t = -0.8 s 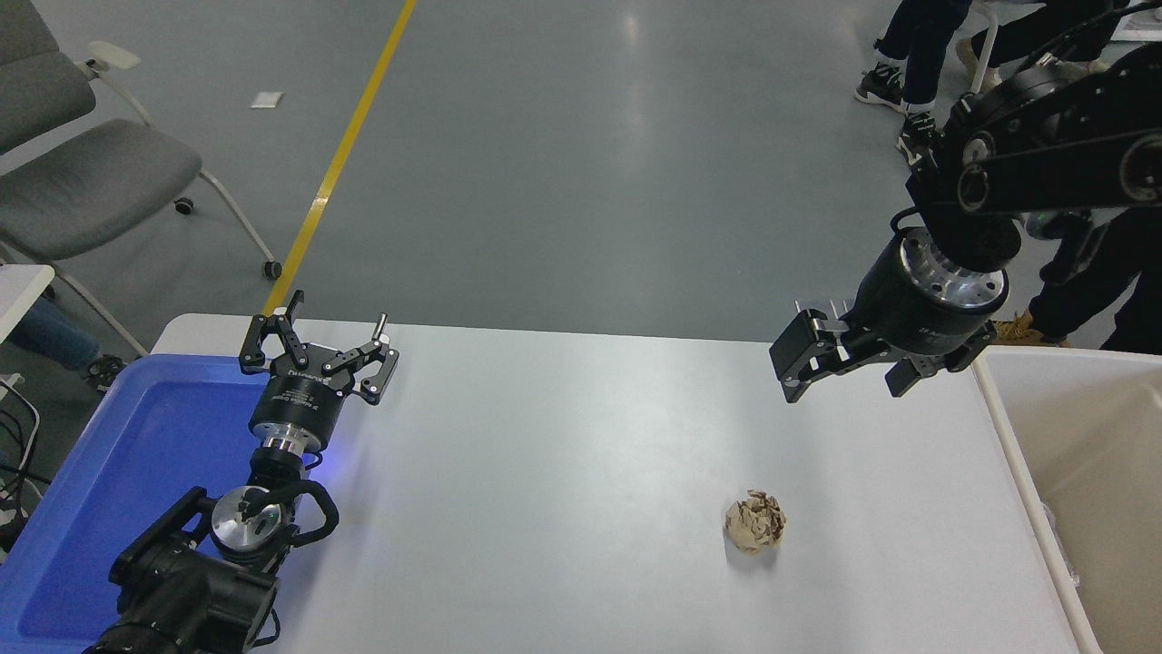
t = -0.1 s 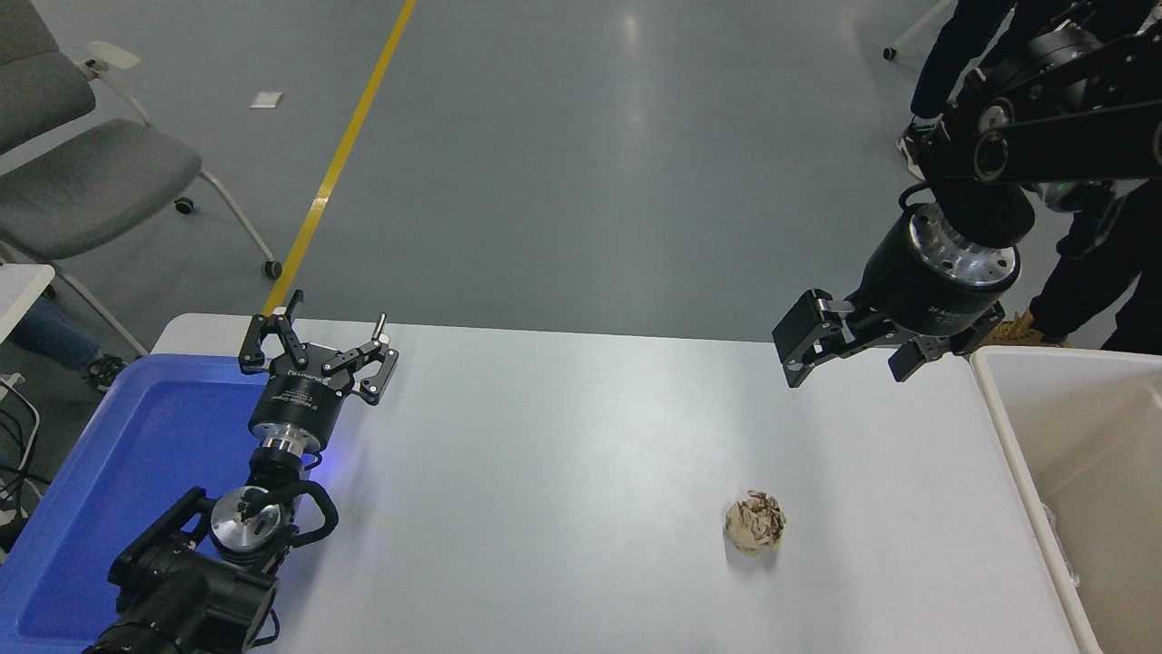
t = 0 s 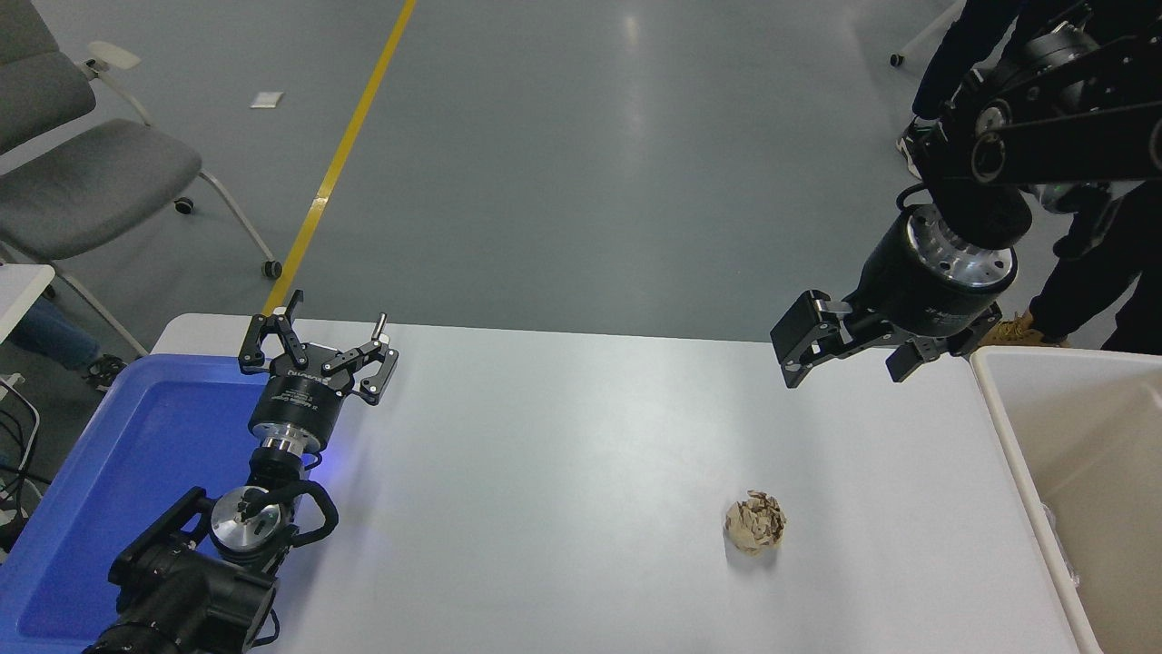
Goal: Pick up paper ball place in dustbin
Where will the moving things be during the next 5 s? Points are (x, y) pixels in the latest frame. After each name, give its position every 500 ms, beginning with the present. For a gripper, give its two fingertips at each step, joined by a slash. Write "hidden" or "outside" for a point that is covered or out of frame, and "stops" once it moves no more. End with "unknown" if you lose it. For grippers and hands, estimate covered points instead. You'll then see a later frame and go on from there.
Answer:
crumpled brown paper ball: (755, 521) (755, 521) (755, 521) (755, 521) (755, 521) (762, 520) (798, 482) (846, 414) (947, 289) hidden (1153, 343)
robot's right gripper: (796, 376)/(893, 372) (766, 378)/(854, 378) (736, 439)/(811, 433) (731, 499)/(800, 492) (729, 516)/(797, 511) (764, 524)/(764, 524) (790, 489)/(790, 489) (848, 407)/(848, 407) (928, 301)/(928, 301) outside outside

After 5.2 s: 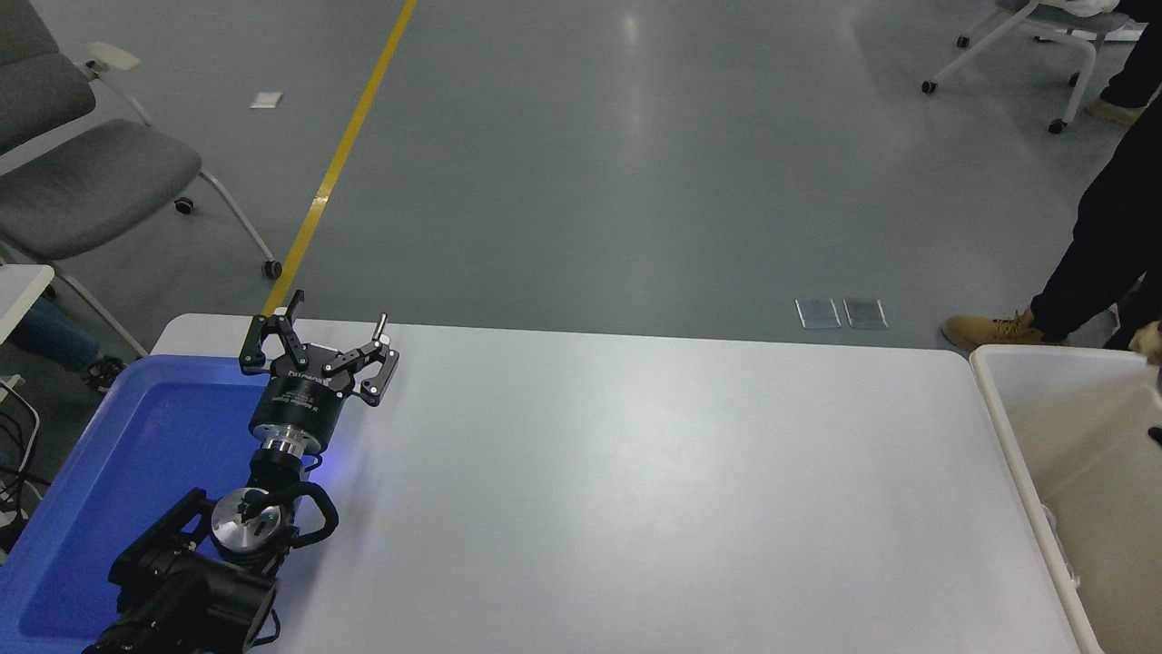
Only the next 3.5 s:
crumpled brown paper ball: (1153, 343) (1131, 460) (1122, 476) hidden hidden hidden hidden hidden
robot's right gripper: outside (1149, 437)/(1150, 488) (1154, 446)/(1152, 518) outside (1144, 280)/(1138, 353) (987, 185)/(952, 256) (861, 223)/(810, 281) unknown

